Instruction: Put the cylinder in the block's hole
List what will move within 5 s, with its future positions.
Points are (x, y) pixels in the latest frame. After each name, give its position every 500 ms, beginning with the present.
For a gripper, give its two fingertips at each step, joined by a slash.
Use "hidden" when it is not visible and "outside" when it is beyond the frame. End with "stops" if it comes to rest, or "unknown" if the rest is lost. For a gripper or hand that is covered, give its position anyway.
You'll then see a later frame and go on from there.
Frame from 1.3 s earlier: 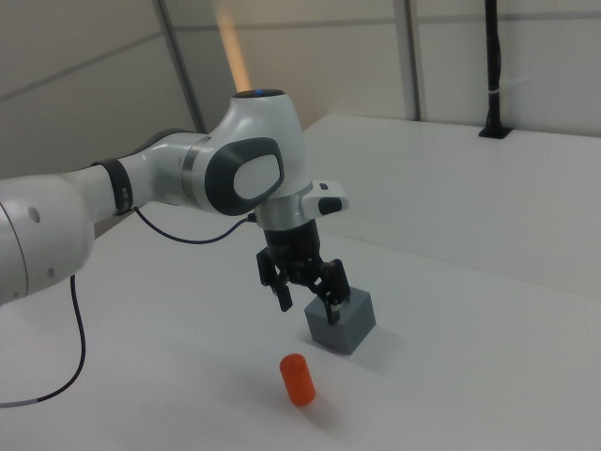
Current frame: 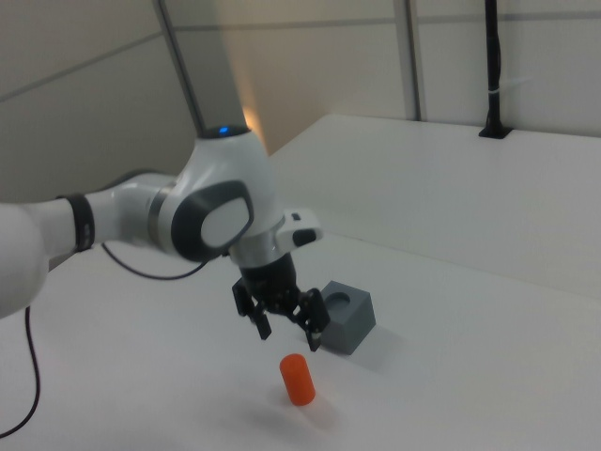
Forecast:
orange cylinder: (298, 380) (298, 375) (298, 369) (302, 353) (317, 292) (325, 276) (329, 283) (332, 288) stops
gripper: (315, 348)/(269, 337) (316, 371)/(272, 364) (308, 373)/(274, 368) (311, 340)/(288, 336) (329, 267)/(306, 259) (343, 272)/(321, 264) (342, 275)/(320, 267) (342, 281)/(320, 273) (348, 281)/(314, 270) (341, 287)/(296, 273) (342, 300)/(296, 289)

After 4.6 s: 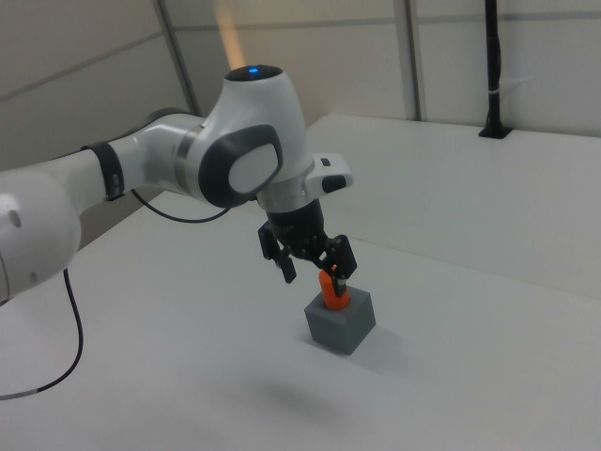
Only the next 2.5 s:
gripper: (340, 293)/(294, 281) (342, 301)/(296, 290) (339, 307)/(293, 296) stops

